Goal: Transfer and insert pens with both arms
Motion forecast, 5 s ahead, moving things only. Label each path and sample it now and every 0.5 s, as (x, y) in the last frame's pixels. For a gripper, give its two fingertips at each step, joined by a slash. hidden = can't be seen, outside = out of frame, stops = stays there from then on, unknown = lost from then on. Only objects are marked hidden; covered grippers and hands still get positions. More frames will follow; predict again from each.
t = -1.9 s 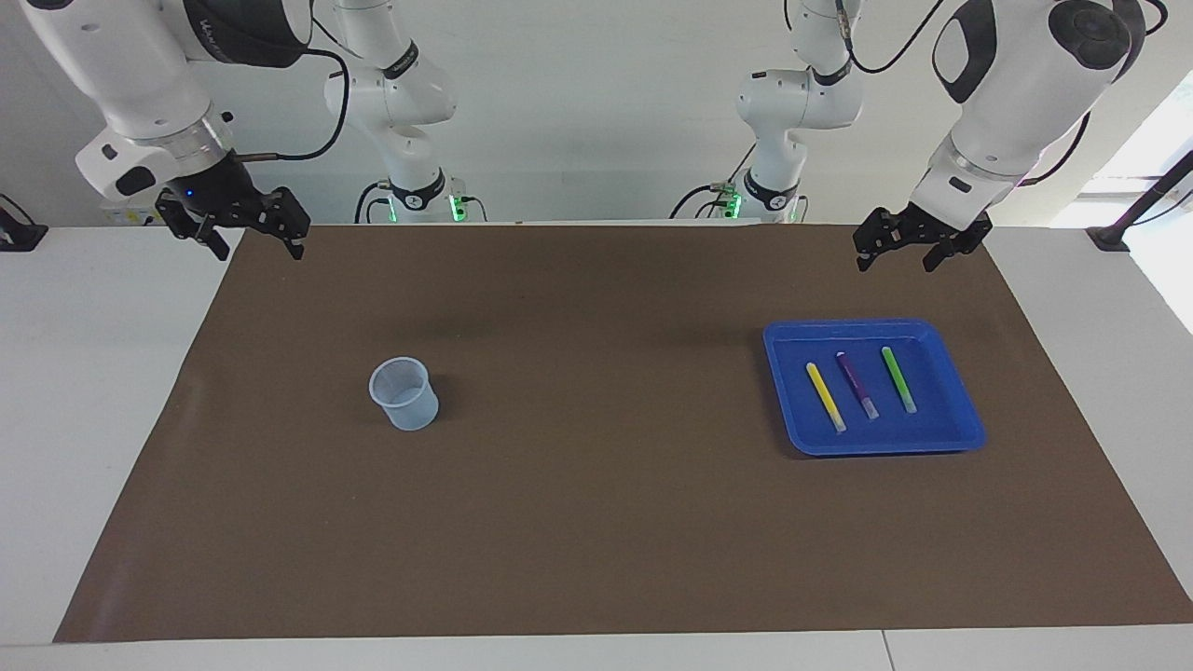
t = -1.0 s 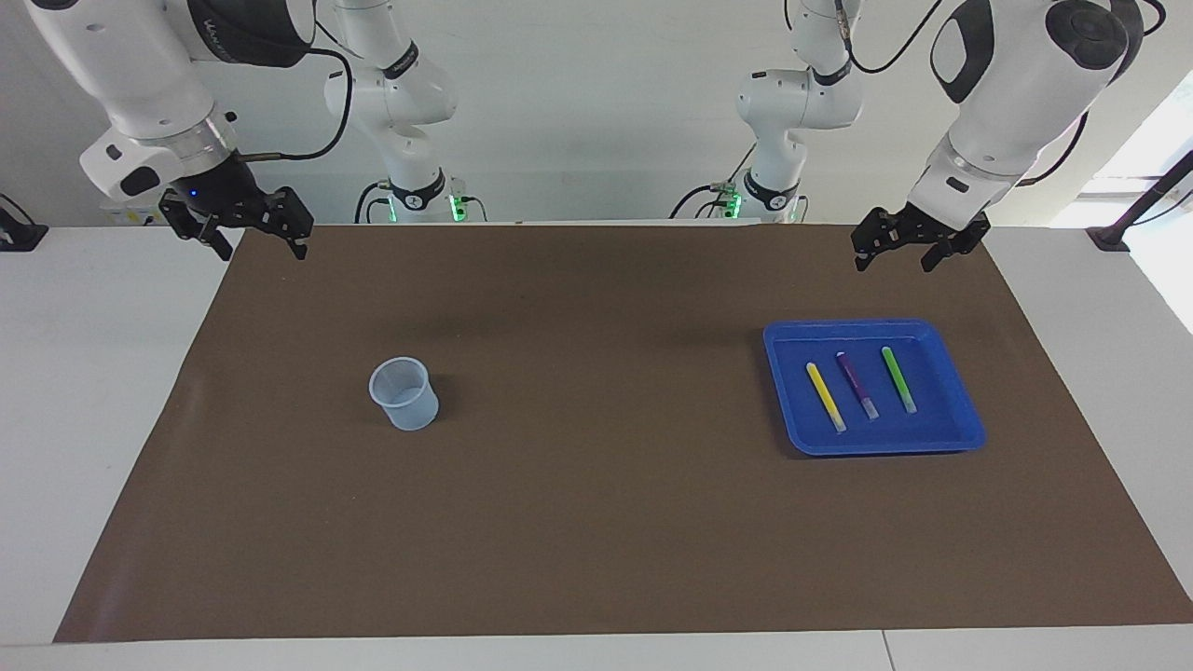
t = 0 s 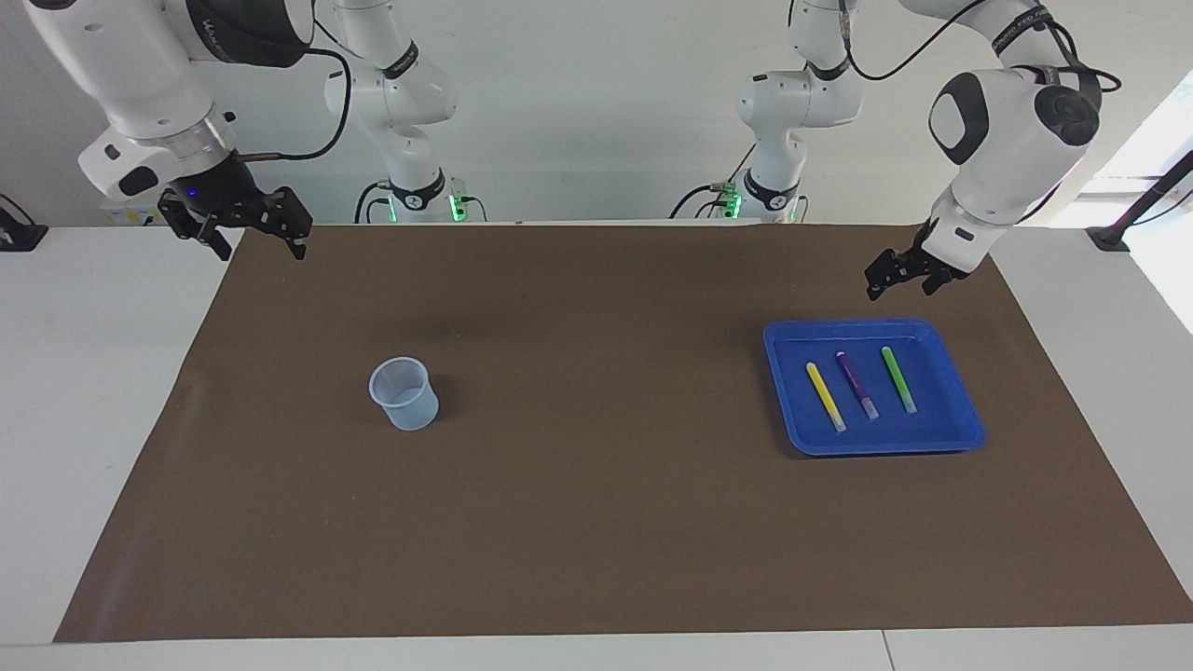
green pen: (898, 378) (898, 378) (898, 378) (898, 378) (900, 380) (894, 373) (874, 361) (807, 332) (716, 302) (625, 290) (576, 271)
robot's left gripper: (874, 296)/(925, 291) (870, 351)/(919, 350) (878, 378)/(922, 378) (883, 390)/(920, 391) (900, 395)/(909, 395) (900, 392)/(909, 393) (878, 379)/(886, 379) (812, 350)/(817, 346) (727, 312)/(729, 304) (630, 311)/(631, 302) (584, 283)/(583, 274)
robot's right gripper: (229, 256)/(298, 255) (229, 256)/(298, 255) (230, 256)/(299, 255) (230, 257)/(299, 256) (226, 256)/(294, 256) (228, 254)/(293, 259) (241, 257)/(305, 260) (285, 258)/(344, 258) (359, 243)/(410, 250) (436, 222)/(480, 232) (490, 210)/(541, 214)

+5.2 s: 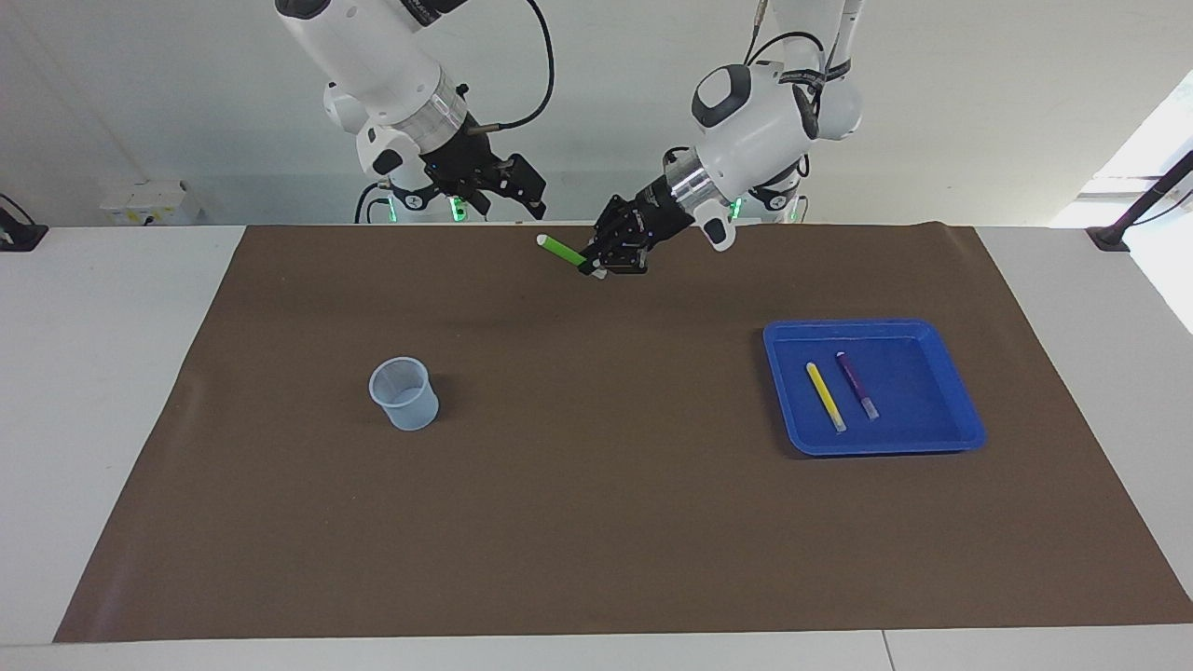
green pen: (570, 257) (565, 254) (565, 252) (565, 252) (565, 252) (565, 252) (565, 252) (567, 252) (555, 257) (469, 280) (406, 327)
robot's left gripper: (581, 271)/(579, 263) (575, 269)/(573, 261) (574, 267)/(572, 259) (574, 267)/(572, 259) (574, 267)/(572, 259) (575, 267)/(573, 259) (575, 267)/(573, 259) (575, 267)/(573, 259) (576, 269)/(573, 256) (595, 282)/(582, 238) (621, 298)/(608, 257)
robot's right gripper: (489, 210)/(540, 214) (513, 235)/(557, 236) (523, 222)/(560, 222) (528, 234)/(556, 234) (532, 237)/(555, 238) (539, 233)/(558, 233) (539, 235)/(557, 235) (544, 236)/(552, 236) (535, 239)/(543, 239) (451, 264)/(461, 262) (383, 308)/(394, 304)

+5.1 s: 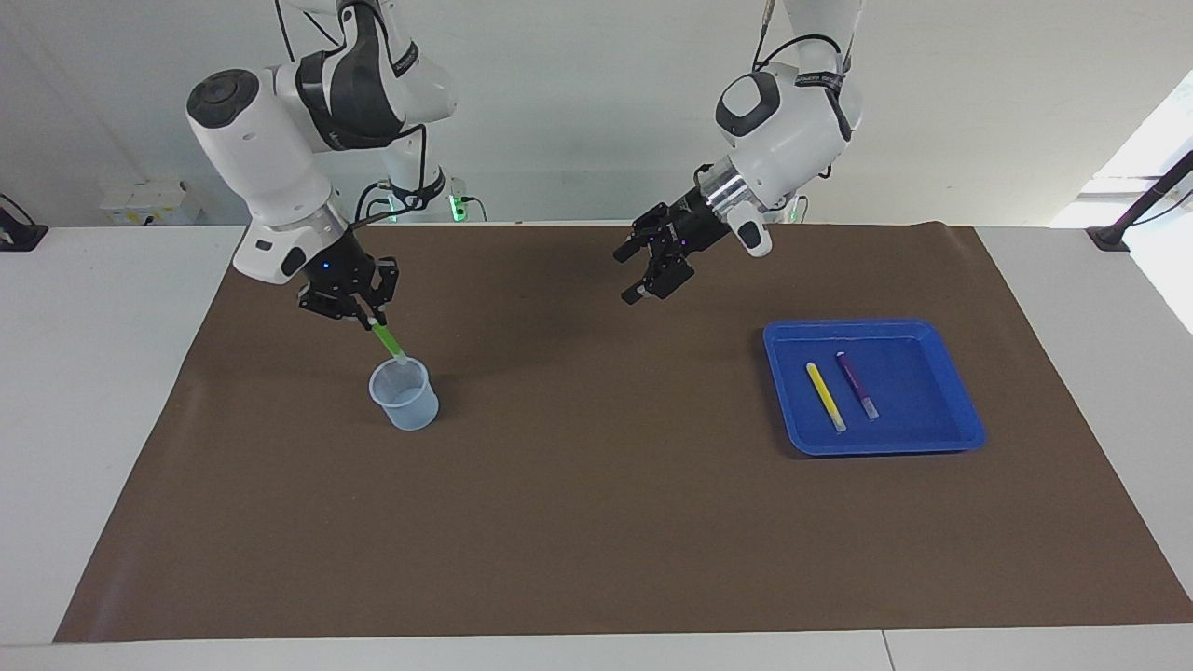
green pen: (388, 341) (386, 360) (386, 371) (388, 377) stops
purple pen: (858, 386) (858, 386) (858, 386) (858, 386) (858, 386) (858, 386) (858, 386) (858, 386) (858, 382) (856, 364) (820, 319)
robot's left gripper: (626, 300)/(618, 262) (668, 307)/(678, 280) (767, 329)/(785, 305) (827, 343)/(864, 330) (841, 371)/(887, 365) (844, 391)/(891, 387) (841, 399)/(878, 396) (854, 402)/(870, 401) (858, 401)/(866, 401) (859, 384)/(866, 383) (828, 339)/(833, 335)
robot's right gripper: (370, 327)/(381, 323) (369, 345)/(380, 341) (370, 357)/(381, 353) (376, 366)/(386, 362) (378, 366)/(388, 362) (361, 368)/(402, 353) (374, 346)/(430, 322) (473, 316)/(521, 303) (539, 301)/(583, 297) (559, 294)/(601, 292) (577, 285)/(614, 285)

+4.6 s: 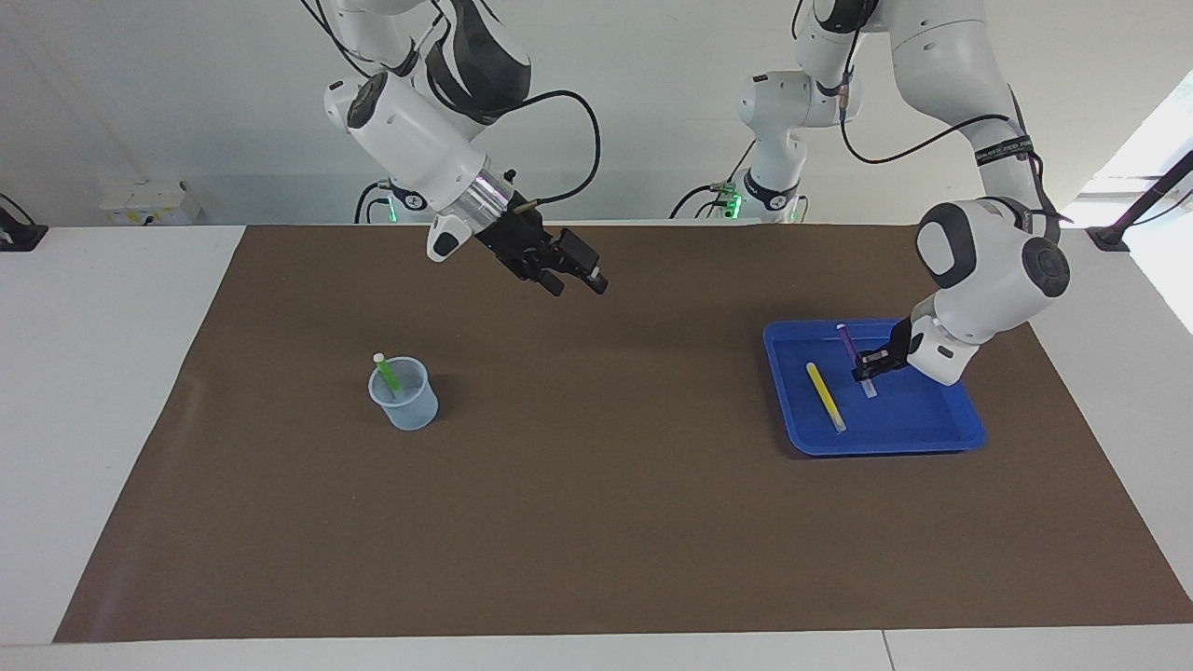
purple pen: (856, 360) (810, 310) (733, 281) (710, 270) (693, 264) (686, 267) (685, 267) (682, 267) (601, 281) (472, 321) (407, 351)
robot's left gripper: (858, 377)/(865, 376) (818, 330)/(822, 325) (739, 300)/(741, 293) (707, 289)/(708, 281) (699, 281)/(699, 273) (695, 285)/(695, 276) (694, 283)/(694, 275) (693, 284)/(693, 275) (710, 301)/(705, 257) (734, 308)/(731, 268) (744, 309)/(757, 282)
robot's right gripper: (563, 292)/(604, 290) (583, 283)/(619, 284) (637, 262)/(676, 257) (646, 256)/(687, 249) (647, 259)/(685, 250) (654, 254)/(684, 247) (662, 254)/(677, 251) (665, 253)/(674, 251) (602, 265)/(612, 263) (429, 324)/(441, 320) (395, 341)/(406, 336)

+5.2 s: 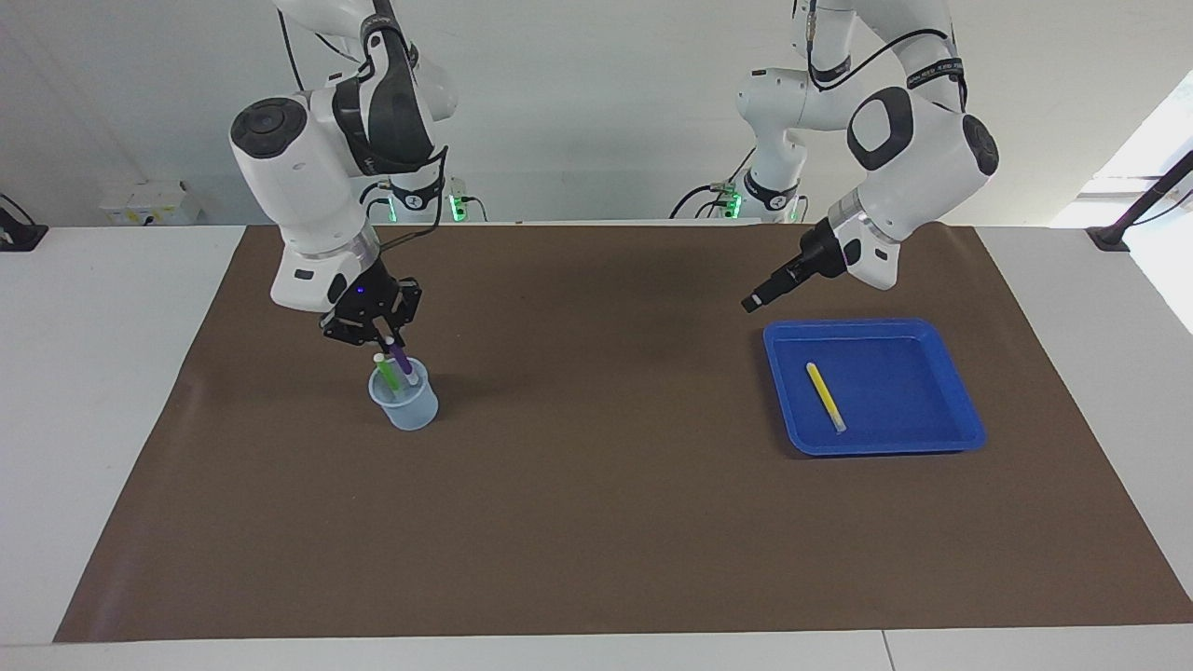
yellow pen: (826, 397) (826, 397) (826, 397) (826, 397) (826, 397) (826, 397) (830, 396) (829, 382) (803, 350) (756, 320) (705, 293)
robot's left gripper: (749, 308)/(774, 290) (776, 318)/(822, 311) (787, 352)/(837, 349) (803, 388)/(851, 385) (809, 403)/(849, 400) (819, 408)/(835, 407) (828, 408)/(837, 407) (829, 396)/(838, 394) (805, 363)/(811, 359) (759, 334)/(761, 326) (707, 305)/(708, 297)
robot's right gripper: (388, 350)/(399, 345) (388, 363)/(399, 358) (387, 366)/(397, 361) (395, 370)/(405, 365) (396, 372)/(406, 367) (395, 372)/(408, 366) (378, 376)/(421, 355) (381, 364)/(426, 341) (477, 331)/(521, 315) (550, 305)/(590, 300) (583, 277)/(621, 273)

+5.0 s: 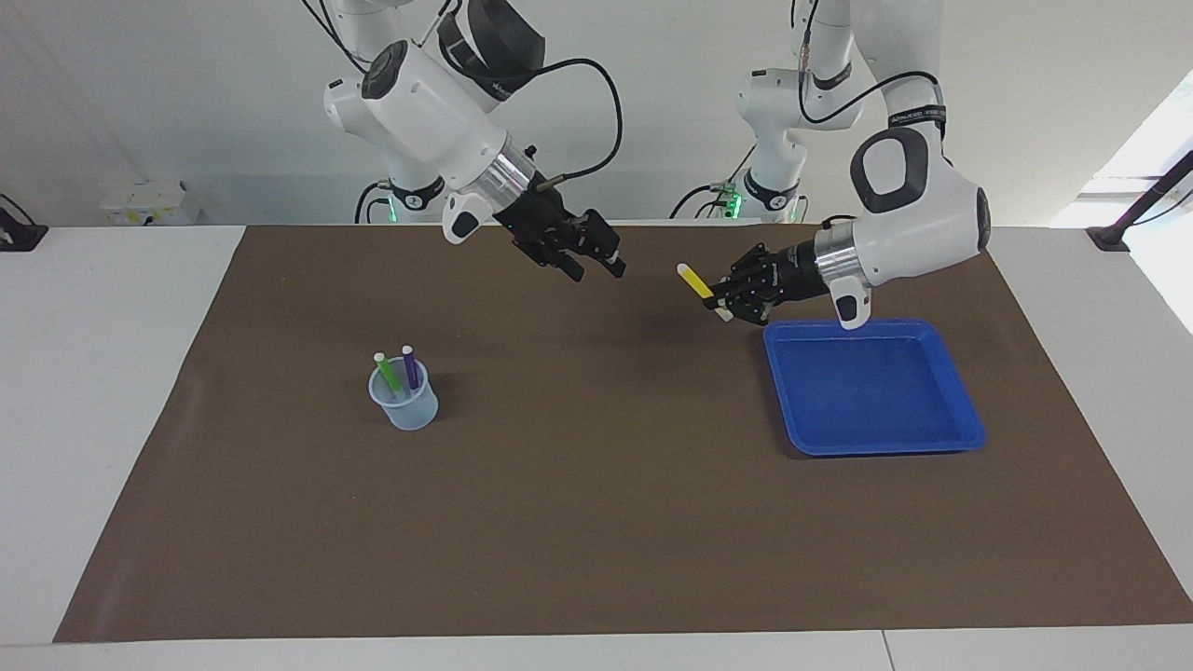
yellow pen: (705, 293) (671, 272) (665, 265) (665, 264) (665, 263) (655, 269) (549, 304) (425, 360) (395, 376) stops
robot's left gripper: (706, 305)/(707, 297) (670, 283)/(670, 275) (670, 280)/(670, 272) (670, 278)/(670, 270) (671, 278)/(670, 270) (672, 284)/(669, 263) (685, 291)/(676, 249) (707, 302)/(703, 265) (722, 298)/(742, 274) (765, 288)/(804, 275) (807, 281)/(857, 273)
robot's right gripper: (584, 277)/(622, 273) (623, 263)/(662, 254) (632, 257)/(667, 249) (634, 256)/(666, 249) (652, 250)/(662, 248) (647, 254)/(657, 252) (530, 288)/(541, 285) (410, 348)/(422, 343) (380, 365)/(392, 360) (373, 359)/(384, 354) (371, 364)/(381, 359)

